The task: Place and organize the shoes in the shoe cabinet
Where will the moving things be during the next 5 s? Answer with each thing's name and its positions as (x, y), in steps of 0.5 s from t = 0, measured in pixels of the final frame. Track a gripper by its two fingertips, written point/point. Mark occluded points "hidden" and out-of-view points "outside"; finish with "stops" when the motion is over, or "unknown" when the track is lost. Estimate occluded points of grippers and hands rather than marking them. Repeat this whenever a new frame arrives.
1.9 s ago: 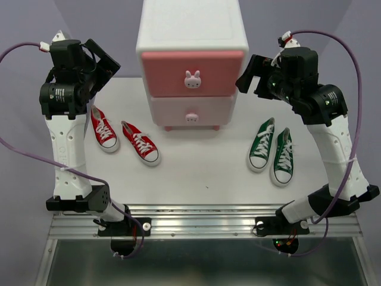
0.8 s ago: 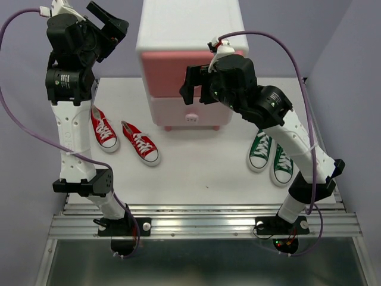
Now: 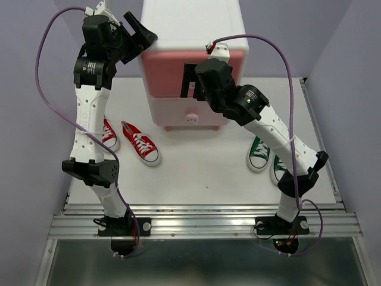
dark pink drawer: (192, 74) (192, 74) (192, 74) (192, 84) (191, 95) (193, 106) (195, 109) stops
robot's right gripper: (183, 84)/(209, 85) (182, 80)/(206, 83) (185, 75)/(202, 78) (182, 95)/(199, 96) (180, 126)/(197, 125) (182, 150)/(197, 149) (185, 157)/(202, 155) (177, 181)/(199, 173) (165, 162)/(183, 147) (218, 51)/(247, 63) (274, 40)/(304, 59)

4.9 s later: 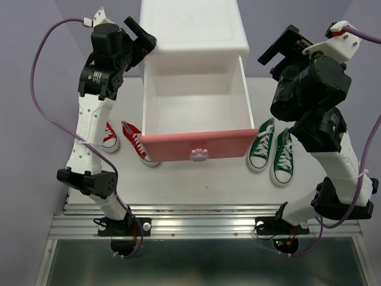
green sneaker: (261, 147) (261, 147) (261, 147) (261, 147) (261, 147) (263, 139) (282, 82) (286, 35) (257, 18) (214, 21) (165, 57)
robot's left gripper: (137, 54)/(154, 39) (134, 55)/(151, 40) (128, 56)/(146, 40) (106, 70)/(124, 53) (104, 111)/(121, 94) (106, 112)/(123, 96) (108, 111)/(125, 96) (112, 101)/(128, 86) (113, 100)/(129, 84) (116, 98)/(131, 82) (116, 97)/(132, 81)
robot's right gripper: (275, 40)/(304, 59) (254, 32)/(282, 42) (272, 51)/(292, 65) (260, 118)/(280, 127) (258, 131)/(277, 139) (264, 139)/(266, 140) (273, 116)/(274, 116) (311, 22)/(312, 23) (271, 0)/(271, 1) outside (167, 55)/(168, 56)

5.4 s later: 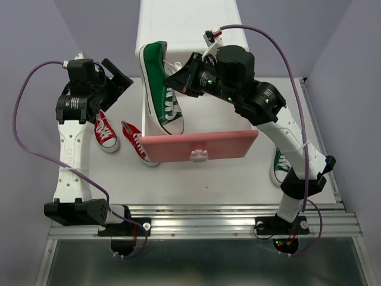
green sneaker: (161, 89) (177, 99) (178, 103) (177, 105) (175, 107) (175, 109) (174, 111) stops
robot's left gripper: (116, 97)/(132, 81) (116, 97)/(131, 81) (115, 97)/(131, 81) (115, 97)/(131, 81) (115, 98)/(131, 81) (115, 98)/(130, 81) (115, 98)/(130, 82) (115, 98)/(130, 82) (115, 98)/(130, 82) (114, 100)/(130, 84) (115, 109)/(131, 93)
robot's right gripper: (165, 80)/(166, 80) (178, 94)/(178, 94) (176, 95)/(177, 95) (178, 97)/(179, 97) (178, 100)/(179, 101) (178, 103)/(178, 103) (172, 101)/(178, 103) (162, 93)/(176, 97) (169, 57)/(195, 58) (259, 22)/(281, 36) (291, 102)/(311, 116)

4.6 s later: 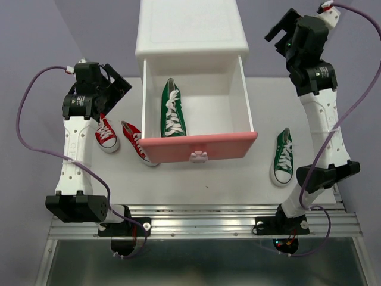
green sneaker: (283, 159) (283, 159) (283, 159) (283, 159) (291, 130) (305, 60) (277, 16) (228, 13) (196, 48) (194, 80) (194, 91)
robot's left gripper: (114, 102)/(130, 86) (116, 112)/(131, 96) (120, 120)/(135, 105) (120, 121)/(135, 106) (119, 123)/(134, 108) (112, 96)/(128, 80) (107, 77)/(122, 59) (109, 80)/(124, 62) (111, 85)/(126, 67) (112, 90)/(127, 72) (113, 92)/(127, 75)
robot's right gripper: (272, 28)/(293, 44) (294, 118)/(314, 132) (280, 148)/(301, 156) (280, 152)/(293, 157) (288, 141)/(289, 141) (317, 46)/(318, 47) outside (223, 3)/(223, 4) (197, 50)/(197, 51) (197, 79)/(197, 79) (195, 93)/(195, 93)

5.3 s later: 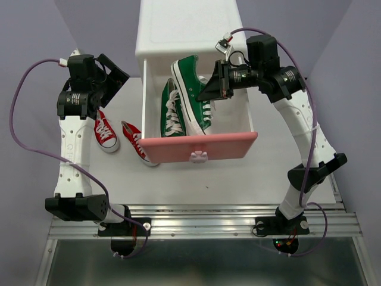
green sneaker: (193, 97) (195, 99) (202, 98) (202, 100) (202, 102) (201, 105) (201, 107) stops
robot's left gripper: (113, 93)/(128, 75) (112, 92)/(127, 75) (112, 92)/(127, 75) (112, 92)/(127, 75) (112, 95)/(127, 78) (112, 97)/(127, 80) (112, 100)/(127, 83) (112, 103)/(127, 86) (112, 103)/(126, 86) stops
robot's right gripper: (196, 100)/(196, 100) (198, 99)/(199, 99) (202, 98)/(203, 98) (200, 100)/(201, 100) (201, 102)/(202, 102) (201, 106)/(202, 106) (200, 110)/(201, 109) (197, 111)/(199, 111) (197, 109)/(200, 109) (198, 108)/(201, 108) (191, 108)/(203, 108)

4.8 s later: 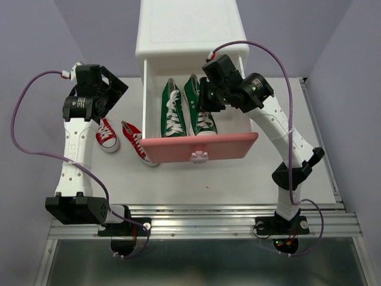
robot's left gripper: (110, 105)/(124, 87) (110, 105)/(124, 88) (109, 100)/(124, 82) (105, 80)/(120, 61) (105, 58)/(119, 40) (116, 37)/(130, 22) (131, 49)/(148, 36) stops
robot's right gripper: (197, 108)/(201, 108) (185, 104)/(204, 104) (181, 79)/(201, 78) (178, 83)/(193, 79) (172, 92)/(182, 84) (159, 124)/(162, 111) (188, 131)/(192, 114) (179, 173)/(183, 154) (178, 219)/(185, 188) (187, 199)/(199, 172) (185, 182)/(200, 158)

